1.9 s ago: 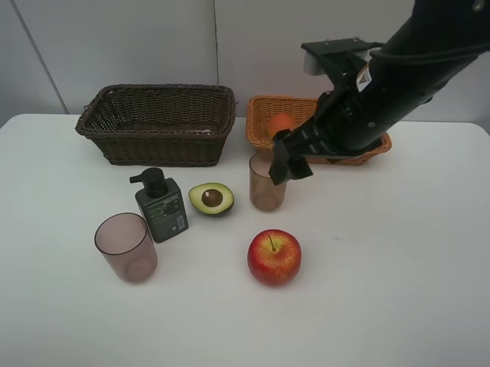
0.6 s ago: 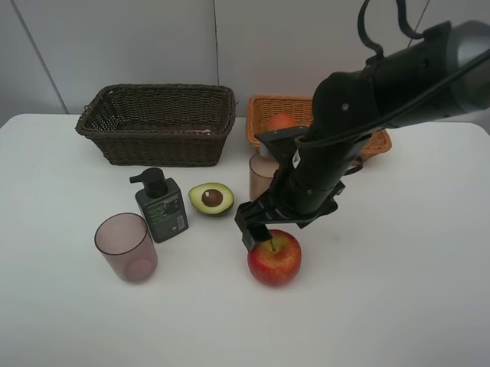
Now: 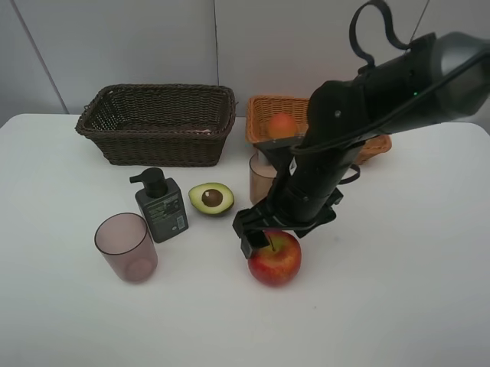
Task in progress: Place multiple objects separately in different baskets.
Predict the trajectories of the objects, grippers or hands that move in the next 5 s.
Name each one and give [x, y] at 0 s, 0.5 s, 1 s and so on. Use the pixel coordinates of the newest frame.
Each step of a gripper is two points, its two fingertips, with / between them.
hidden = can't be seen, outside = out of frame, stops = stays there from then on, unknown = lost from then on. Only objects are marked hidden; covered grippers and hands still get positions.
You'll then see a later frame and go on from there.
red apple: [274, 258] [275, 258] [277, 257] [277, 258] [279, 259] [284, 256] [303, 234] [337, 177] [350, 116] [340, 101] [326, 97]
right gripper: [249, 256]/[302, 239] [249, 264]/[301, 246] [250, 265]/[301, 247] [251, 266]/[302, 248] [252, 267]/[303, 249] [256, 265]/[308, 245] [274, 243]/[330, 223] [309, 183]/[366, 166] [323, 120]/[376, 107] [319, 104]/[361, 95] [307, 99]/[345, 91]

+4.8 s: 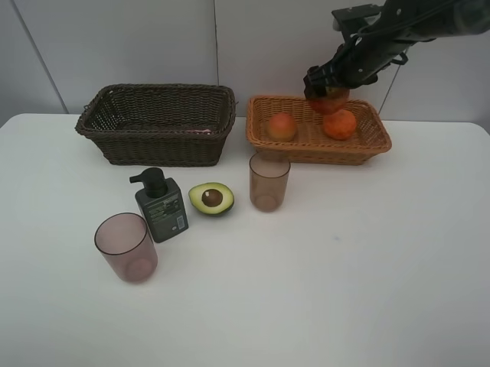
red apple: [328, 96] [322, 97] [320, 98] [318, 101] [311, 118] stops
right gripper: [309, 99]/[347, 91] [304, 99]/[342, 93] [301, 99]/[340, 93] [299, 98]/[341, 93] [298, 98]/[341, 93] [297, 99]/[340, 94] [297, 99]/[340, 95] [296, 100]/[340, 96] [300, 85]/[346, 80] [322, 100]/[373, 94] [379, 151]/[441, 136]

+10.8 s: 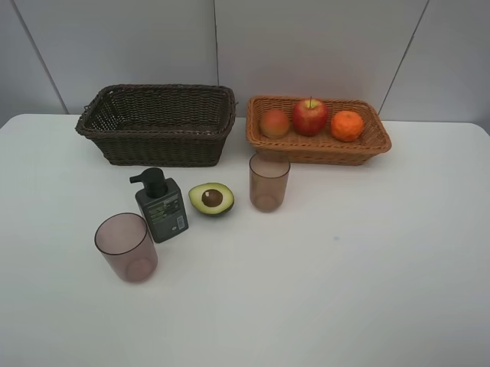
dark pump bottle: [161, 206] [161, 206] [161, 206] [161, 206] [161, 206] [161, 206] [161, 206] [161, 206] [160, 206] [159, 206] [156, 166]
left gripper: outside [53, 151]/[35, 147] [125, 154]/[104, 144] [149, 170]/[130, 157] [156, 188]/[140, 172] [163, 206]/[150, 187] [171, 217]/[155, 196] [172, 219]/[156, 197] [169, 215]/[158, 201] [167, 213]/[158, 202] [164, 174]/[155, 164]

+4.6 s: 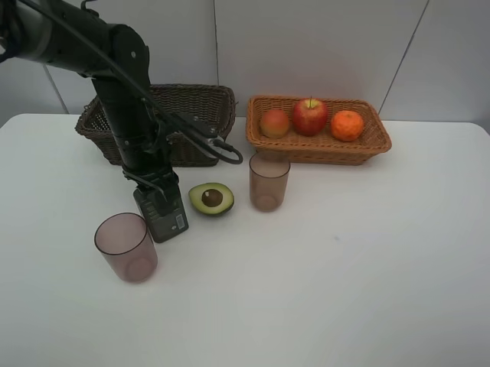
dark pump bottle: [159, 206] [155, 157] [138, 129] [121, 101] [110, 82] [116, 92] [119, 106] [177, 118] stops
left gripper: [167, 213]/[158, 202] [162, 165]/[154, 155] [146, 138]/[138, 130] [130, 111]/[121, 105] [118, 93]/[110, 88] [123, 102]/[115, 95] [126, 99]/[112, 93] [128, 100]/[112, 92] [138, 95]/[121, 88] [147, 89]/[130, 83] [193, 90]/[169, 79]

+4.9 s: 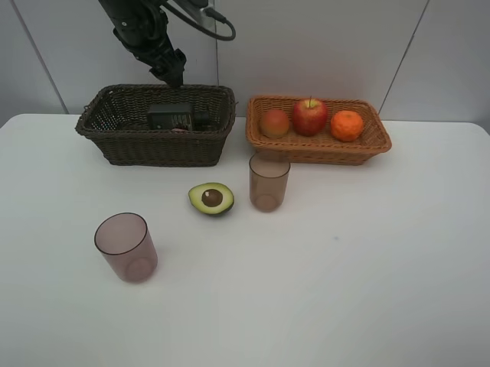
translucent brown cup: [269, 181] [269, 181] [269, 181] [269, 181] [269, 181] [269, 181] [271, 180] [273, 179] [270, 175] [227, 129] [188, 87]
left gripper: [177, 88]/[158, 79] [245, 97]/[205, 82] [264, 126]/[220, 112] [271, 153]/[228, 140] [270, 172]/[229, 158] [269, 177]/[234, 167] [265, 176]/[242, 170] [261, 175]/[250, 174] [256, 171]/[250, 171] [213, 124]/[207, 125] [174, 81]/[168, 83]

